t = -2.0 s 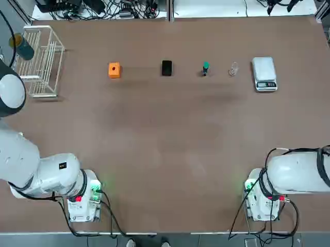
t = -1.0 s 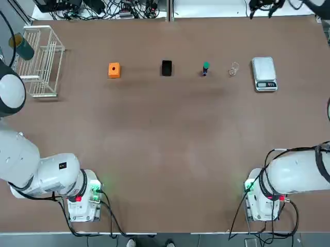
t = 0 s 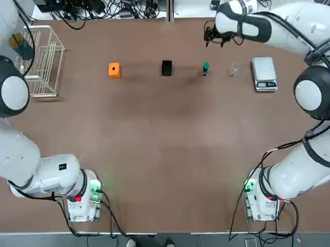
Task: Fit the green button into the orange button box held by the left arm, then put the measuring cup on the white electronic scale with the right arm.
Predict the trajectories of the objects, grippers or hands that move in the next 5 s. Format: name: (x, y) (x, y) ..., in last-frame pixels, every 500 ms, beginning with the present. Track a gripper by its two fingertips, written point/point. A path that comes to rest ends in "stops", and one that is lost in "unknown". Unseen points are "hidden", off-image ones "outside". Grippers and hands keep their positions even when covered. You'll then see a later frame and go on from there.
orange button box: (114, 70) (114, 70) (114, 70) (114, 70) (114, 70) (114, 70) (114, 70) (114, 70) (114, 70) (114, 68) (114, 55)
green push button: (206, 68) (206, 68) (206, 68) (206, 68) (205, 68) (205, 68) (203, 62) (199, 55) hidden hidden hidden
left gripper: (77, 18)/(91, 15) (94, 39)/(109, 37) (104, 57)/(119, 54) (107, 63)/(120, 60) (107, 66)/(120, 63) (107, 69)/(120, 65) (107, 70)/(120, 67) (107, 71)/(120, 68) (108, 71)/(120, 70) (107, 69)/(120, 68) (108, 56)/(120, 55)
right gripper: (207, 47)/(222, 47) (202, 58)/(215, 59) (201, 64)/(213, 65) (202, 65)/(212, 66) (202, 66)/(210, 66) (203, 66)/(209, 67) (200, 60)/(206, 61) (189, 53)/(194, 54) (169, 56)/(174, 57) (165, 61)/(170, 61) (164, 63)/(169, 63)

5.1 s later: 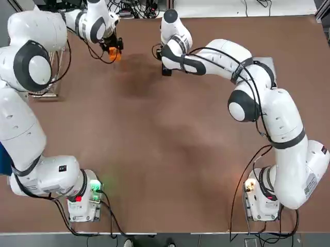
orange button box: (114, 52) (113, 41) (117, 39) (116, 38) (115, 38) (114, 37) (114, 37) (114, 36) stops
left gripper: (109, 54)/(121, 52) (107, 42)/(120, 41) (110, 40)/(123, 39) (109, 39)/(122, 38) (109, 39)/(122, 38) (108, 38)/(121, 37) (108, 38)/(120, 37) (108, 38)/(120, 36) stops

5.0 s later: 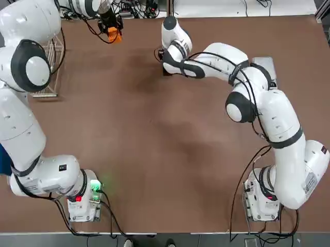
orange button box: (114, 34) (115, 34) (129, 33) (147, 38) (160, 49) (165, 55) (167, 58) (167, 60) (167, 61) stops
left gripper: (108, 35)/(121, 34) (109, 35)/(122, 34) (123, 34)/(136, 33) (141, 39)/(153, 38) (154, 49)/(166, 48) (159, 55)/(171, 54) (161, 58)/(173, 57) (162, 60)/(174, 60) (161, 61)/(173, 61) stops
right gripper: (163, 64)/(174, 64) (163, 52)/(176, 53) (181, 30)/(196, 32) (209, 10)/(226, 13) (243, 8)/(263, 10) (265, 12)/(286, 12) (269, 12)/(289, 11) stops

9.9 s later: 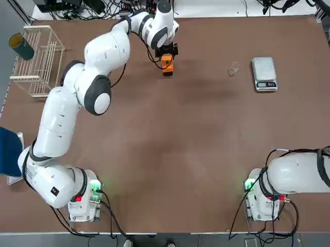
left gripper: (160, 61)/(174, 60) (161, 56)/(170, 56) (166, 58)/(168, 58) (166, 59)/(168, 59) (166, 59)/(168, 59) (167, 60)/(169, 60) (167, 62)/(169, 62) stops
right gripper: (264, 14)/(284, 12) (265, 14)/(284, 12) (260, 22)/(279, 22) (244, 40)/(261, 41) (237, 51)/(251, 52) (229, 62)/(242, 63) (227, 65)/(239, 67) (228, 66)/(238, 67) stops

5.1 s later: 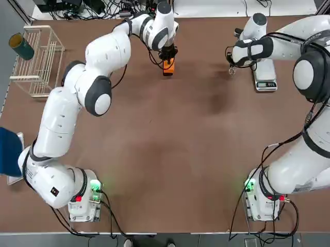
clear measuring cup: (233, 68) (243, 65) (253, 62) (261, 60) (265, 60) stops
left gripper: (168, 64)/(170, 64) (168, 64)/(170, 64) (168, 64)/(170, 64) (168, 63)/(170, 63) (168, 62)/(170, 62) (168, 62)/(170, 62) (167, 62)/(169, 62) (166, 58)/(168, 58) (164, 53)/(166, 53) outside outside
right gripper: (230, 66)/(236, 67) (240, 63)/(247, 64) (251, 59)/(257, 60) (259, 57)/(265, 58) (263, 58)/(270, 59) (265, 59)/(272, 60) (264, 60)/(272, 61) (263, 60)/(273, 61) (262, 54)/(276, 54) (265, 40)/(281, 38) (274, 17)/(293, 13)

